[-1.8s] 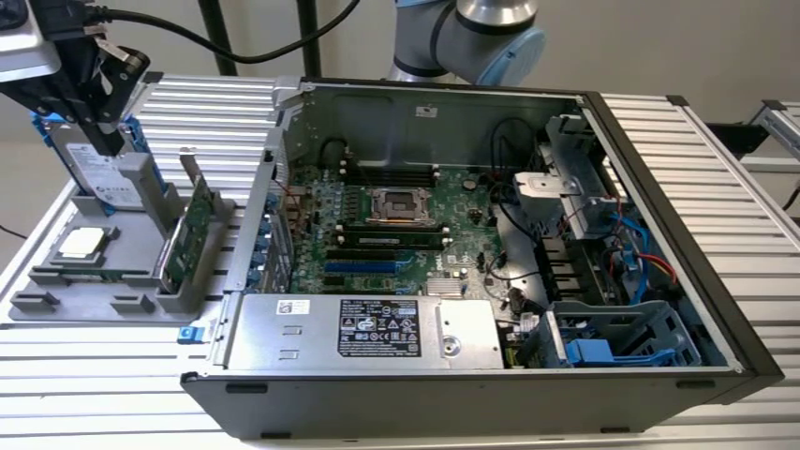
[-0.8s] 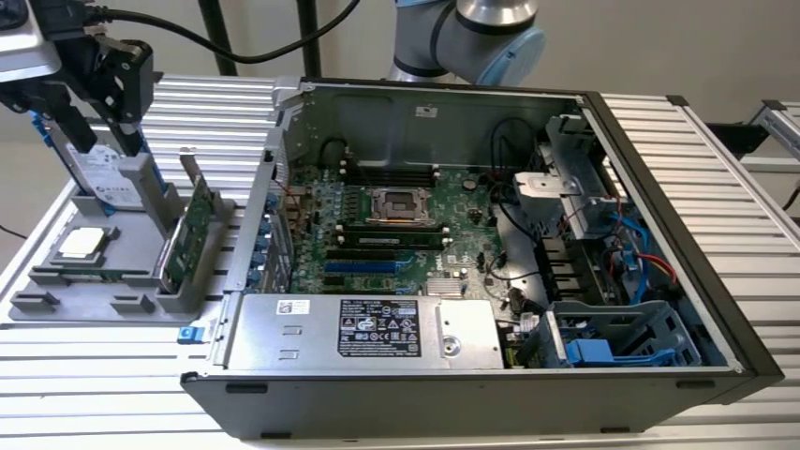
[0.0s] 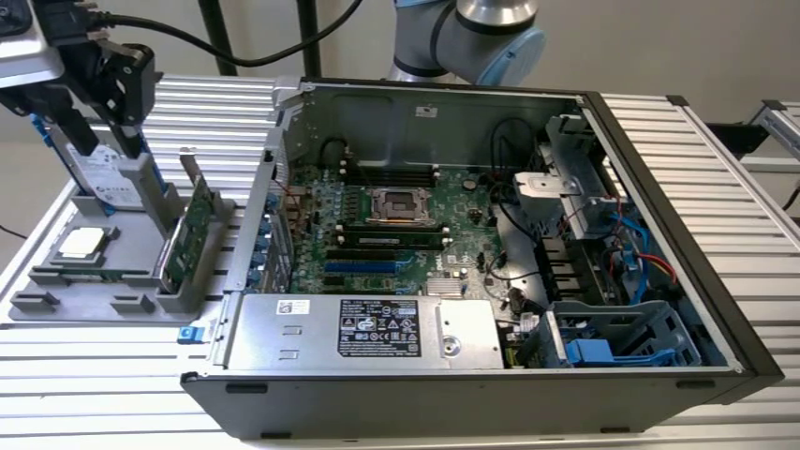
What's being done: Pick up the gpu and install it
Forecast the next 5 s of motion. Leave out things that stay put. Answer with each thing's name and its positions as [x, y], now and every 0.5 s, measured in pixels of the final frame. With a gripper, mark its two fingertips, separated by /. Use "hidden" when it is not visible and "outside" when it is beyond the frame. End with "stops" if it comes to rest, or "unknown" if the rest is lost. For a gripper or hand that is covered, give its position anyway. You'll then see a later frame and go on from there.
gripper: [155, 145]/[56, 140] [156, 149]/[59, 143] [159, 153]/[63, 147] [162, 156]/[67, 150] [163, 157]/[68, 152] [164, 158]/[69, 152] [165, 159]/[70, 154] stops

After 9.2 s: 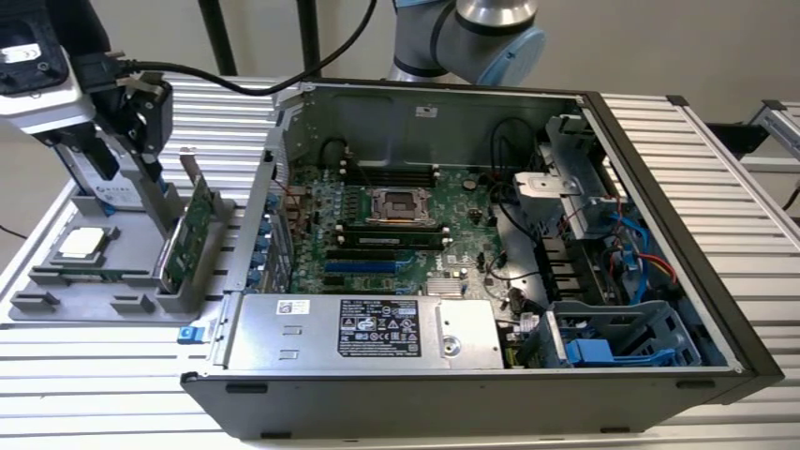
gripper: [172, 170]/[81, 166] [173, 172]/[82, 168] [174, 175]/[84, 170] [176, 177]/[86, 173] [177, 180]/[87, 176] [177, 181]/[88, 177] [178, 182]/[89, 178] [178, 183]/[90, 179] stops

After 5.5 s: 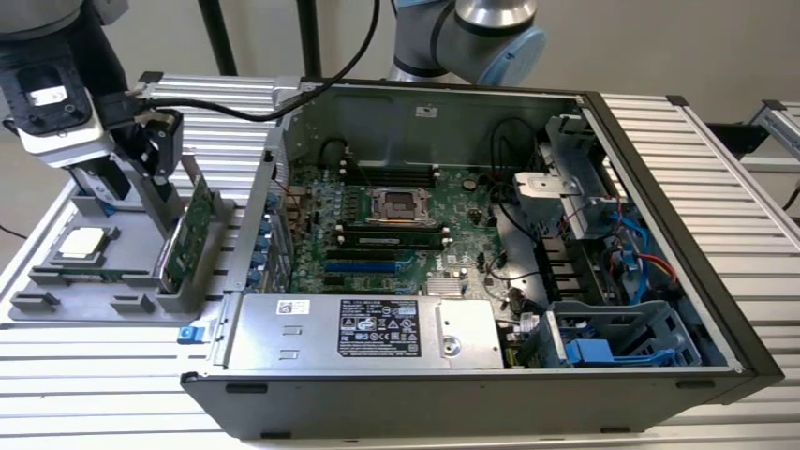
gripper: [182, 191]/[95, 187] [183, 194]/[97, 189] [183, 197]/[99, 191] [183, 200]/[100, 194] [184, 203]/[102, 196] [186, 205]/[103, 199] [187, 208]/[106, 202] [189, 212]/[108, 206] [190, 215]/[110, 209] [191, 218]/[112, 212] [193, 222]/[114, 216]

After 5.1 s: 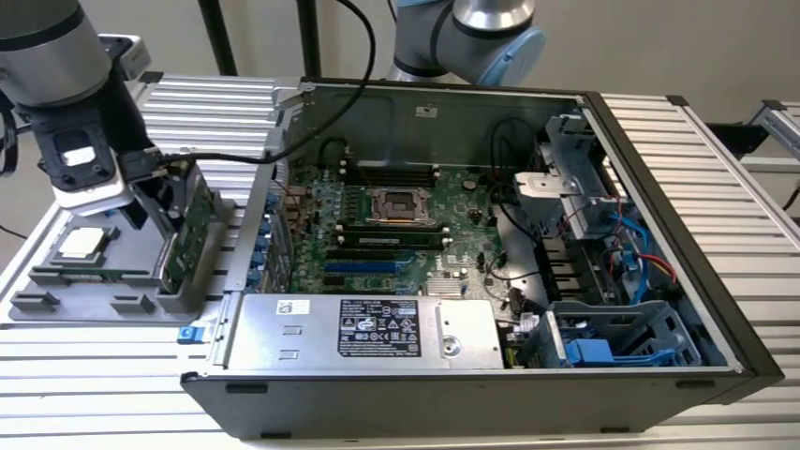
gripper: [193, 223]/[115, 217] [194, 226]/[117, 220] [196, 229]/[120, 224] [198, 233]/[122, 227] [199, 235]/[123, 230] [200, 237]/[125, 232] [201, 240]/[127, 235] [202, 243]/[129, 238] [204, 246]/[131, 241] stops

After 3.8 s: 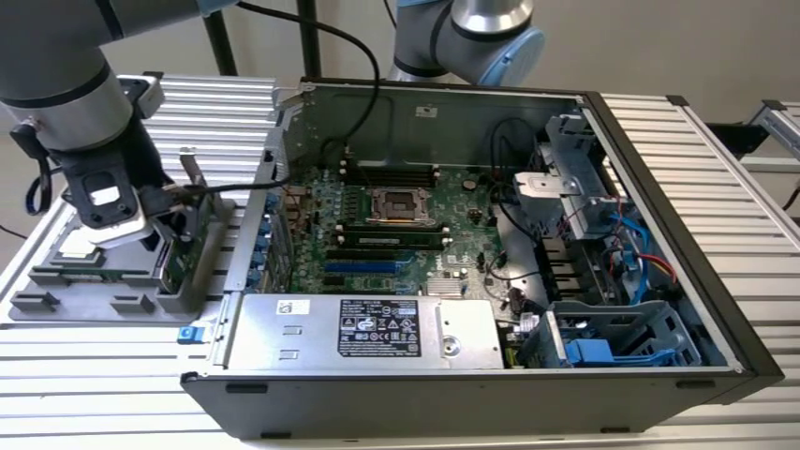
gripper: [203, 245]/[130, 240] [204, 247]/[132, 242] [205, 249]/[133, 244] [205, 250]/[133, 244] [205, 250]/[133, 245] [205, 250]/[133, 245] [174, 253]/[174, 253] stops

